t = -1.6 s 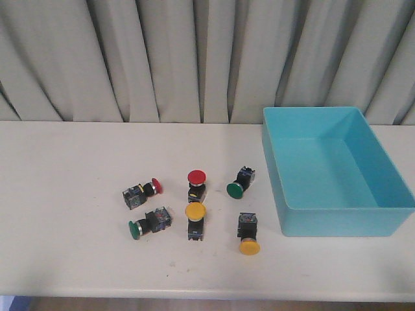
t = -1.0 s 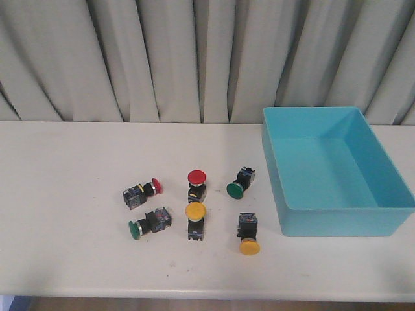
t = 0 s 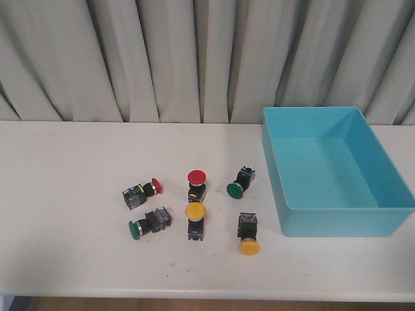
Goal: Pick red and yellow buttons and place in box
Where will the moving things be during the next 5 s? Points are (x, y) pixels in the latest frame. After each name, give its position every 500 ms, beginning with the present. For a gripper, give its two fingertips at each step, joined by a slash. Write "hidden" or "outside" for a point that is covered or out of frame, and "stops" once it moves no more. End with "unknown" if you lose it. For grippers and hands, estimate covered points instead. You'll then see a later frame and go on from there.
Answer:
red push button: (196, 187) (196, 187) (196, 187) (196, 187) (196, 187) (196, 187) (196, 187) (196, 187) (192, 166) (138, 164) (133, 201)
robot's left gripper: outside outside outside (39, 188)/(65, 210) (143, 168)/(162, 187) (186, 161)/(207, 174) (192, 173)/(211, 185) (195, 182)/(208, 190) (190, 155)/(203, 163) (142, 150)/(157, 162) (99, 198)/(114, 213)

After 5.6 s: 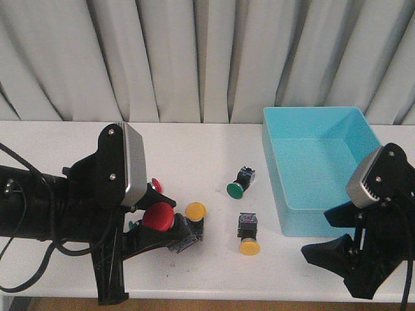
red push button: (169, 227) (190, 233) (192, 237) (193, 239) (241, 220) (339, 186) (361, 171) (341, 182) (334, 192) stops
robot's left gripper: (170, 209)/(174, 236) (194, 216)/(191, 249) (197, 221)/(192, 255) (198, 221)/(192, 259) (191, 204)/(184, 261) (130, 182)/(151, 214) (82, 206)/(108, 234) stops
robot's right gripper: (312, 251)/(327, 224) (226, 270)/(225, 226) (194, 266)/(196, 227) (195, 259)/(195, 233) (223, 252)/(224, 227) (370, 206)/(387, 200) (348, 170)/(363, 168) (330, 194)/(342, 193) (327, 199)/(345, 198) (334, 158)/(357, 157) (361, 166)/(387, 164)

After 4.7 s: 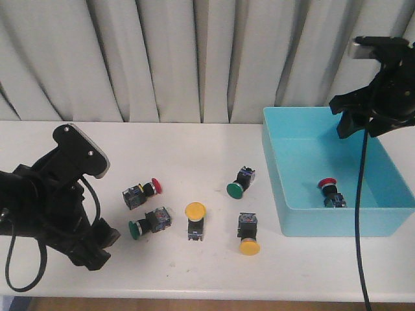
yellow push button: (195, 221) (195, 221) (195, 221) (195, 221) (195, 221) (195, 221) (191, 208) (148, 171) (147, 200) (188, 243) (204, 254)
robot's left gripper: (82, 206)/(108, 234) (83, 204)/(109, 232) (98, 200)/(124, 226) (171, 196)/(198, 215) (189, 209)/(215, 222) (191, 218)/(209, 225) (192, 209)/(207, 216) (151, 154)/(166, 166) (118, 180)/(131, 194) (200, 233)/(200, 259) (208, 237)/(204, 266)
robot's right gripper: (343, 132)/(367, 131) (372, 225)/(400, 222) (386, 273)/outside (386, 272)/outside (385, 271)/outside (385, 271)/outside (385, 272)/outside (385, 270)/outside (385, 269)/outside (340, 270)/(361, 254) (275, 294)/(280, 253)

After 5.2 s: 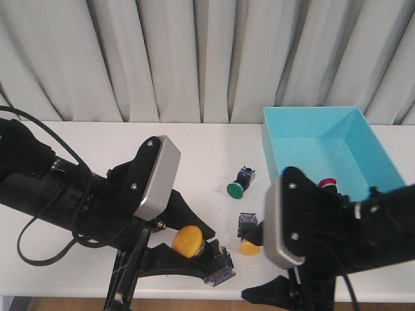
yellow push button: (204, 255) (204, 255) (203, 257) (208, 261) (295, 214) (331, 173) (323, 155) (314, 168) (310, 172) stops
robot's left gripper: (208, 241)/(204, 270) (208, 241)/(203, 270) (208, 244)/(203, 274) (210, 233)/(201, 282) (179, 216)/(175, 260) (165, 203)/(169, 242) stops
robot's right gripper: (250, 289)/(252, 246) (209, 292)/(206, 250) (207, 283)/(206, 258) (209, 284)/(208, 259) (293, 246)/(297, 228) (363, 184)/(378, 181) (309, 164)/(321, 162) (306, 180)/(318, 177) (306, 156)/(324, 153) (341, 150)/(360, 148) (394, 236)/outside

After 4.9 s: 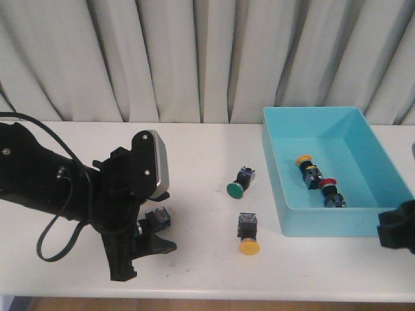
robot's left gripper: (165, 204)/(169, 243) (165, 211)/(167, 251) (164, 232)/(165, 246) (164, 239)/(164, 239) (164, 238)/(164, 238) (54, 137)/(54, 137) outside outside outside stops
robot's right gripper: (388, 223)/(411, 218) (403, 252)/outside (409, 250)/outside (414, 252)/(414, 252) (414, 254)/(414, 254) (414, 254)/(414, 254) (414, 254)/(414, 254) (414, 255)/(414, 255) (414, 255)/(414, 255) (414, 255)/(414, 255) outside

